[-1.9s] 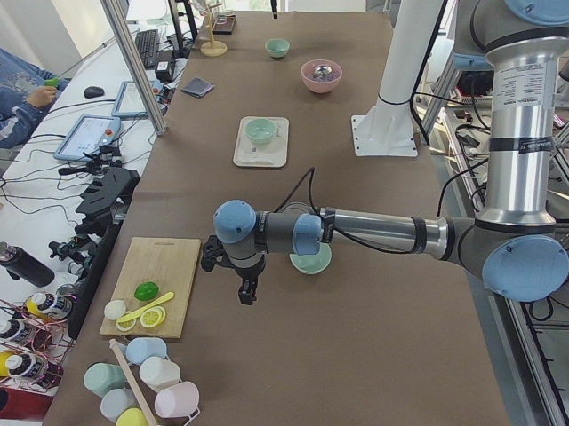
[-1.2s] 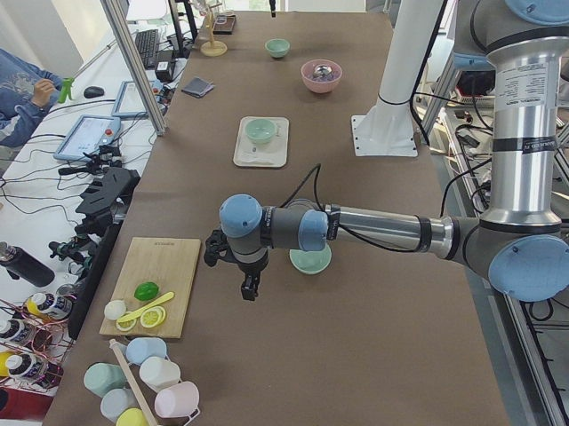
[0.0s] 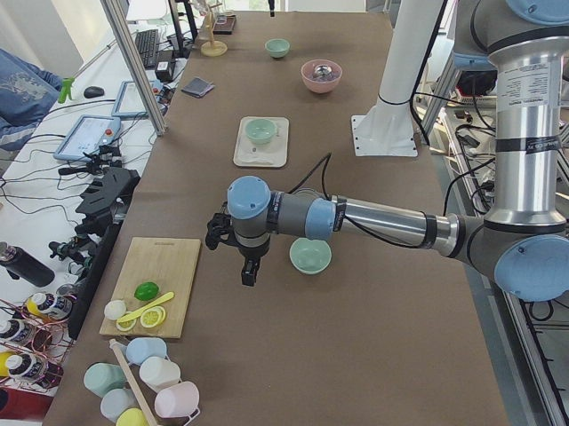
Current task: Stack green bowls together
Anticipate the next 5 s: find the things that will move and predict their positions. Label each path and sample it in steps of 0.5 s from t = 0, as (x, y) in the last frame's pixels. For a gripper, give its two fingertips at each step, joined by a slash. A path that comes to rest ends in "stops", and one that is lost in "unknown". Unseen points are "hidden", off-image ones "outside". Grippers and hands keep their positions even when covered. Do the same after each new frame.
green bowl: (277, 48) (277, 48) (277, 48) (276, 48) (270, 49) (265, 53) (264, 69) (263, 84) (263, 94) (263, 101) (264, 108)
left gripper: (247, 286)/(251, 280) (245, 283)/(248, 278) (243, 281)/(246, 276) (243, 280)/(246, 274) (249, 280)/(251, 275) (261, 283)/(263, 277) (273, 284)/(276, 278) (285, 285)/(289, 279) (291, 283)/(295, 278) (293, 279)/(298, 275) (294, 275)/(299, 272)
right gripper: (271, 17)/(273, 16) (271, 27)/(273, 25) (272, 36)/(274, 35) (271, 44)/(273, 42) (269, 44)/(270, 42) (265, 49)/(267, 47) (265, 64)/(267, 62) (265, 79)/(267, 77) (265, 89)/(267, 87) (266, 96)/(268, 94) (266, 102)/(268, 100)

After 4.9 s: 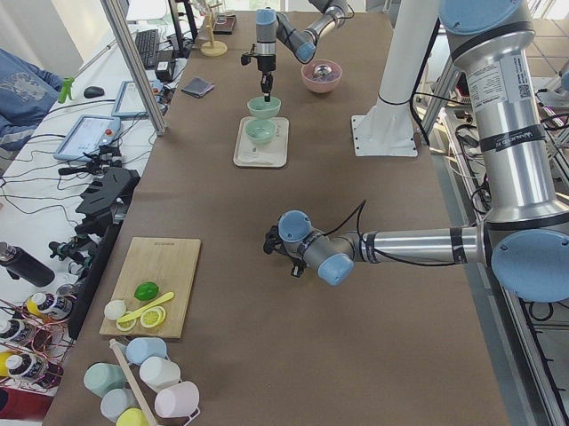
green bowl: (264, 107) (262, 113) (260, 118) hidden hidden (260, 129) stops
left gripper: (294, 276)/(300, 272) (291, 270)/(296, 267) (288, 262)/(292, 261) (267, 209)/(272, 207) (245, 147)/(249, 145) (249, 124)/(254, 122) (250, 123)/(255, 121) (251, 123)/(256, 121) (246, 129)/(252, 126) (242, 134)/(247, 130) (235, 158)/(240, 154)
right gripper: (267, 101)/(269, 99) (265, 106)/(267, 104) (264, 112)/(266, 110) (258, 96)/(263, 93) (251, 75)/(259, 71) (252, 52)/(257, 50) (256, 44)/(260, 42) (260, 37)/(262, 35) (260, 37)/(262, 35) (260, 36)/(262, 35) (259, 31)/(261, 29)

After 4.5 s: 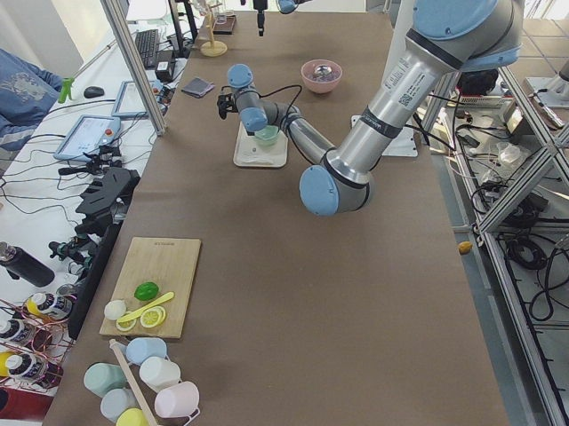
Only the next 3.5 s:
left gripper: (242, 134)/(247, 130) (235, 158)/(240, 154) (241, 211)/(245, 207) (247, 268)/(252, 263) (248, 293)/(252, 288) (244, 299)/(247, 294) (240, 294)/(242, 289) (237, 291)/(240, 286)
right gripper: (260, 36)/(262, 35) (259, 31)/(261, 29) (264, 23)/(266, 22) (270, 16)/(272, 15) (272, 13)/(274, 12) stops

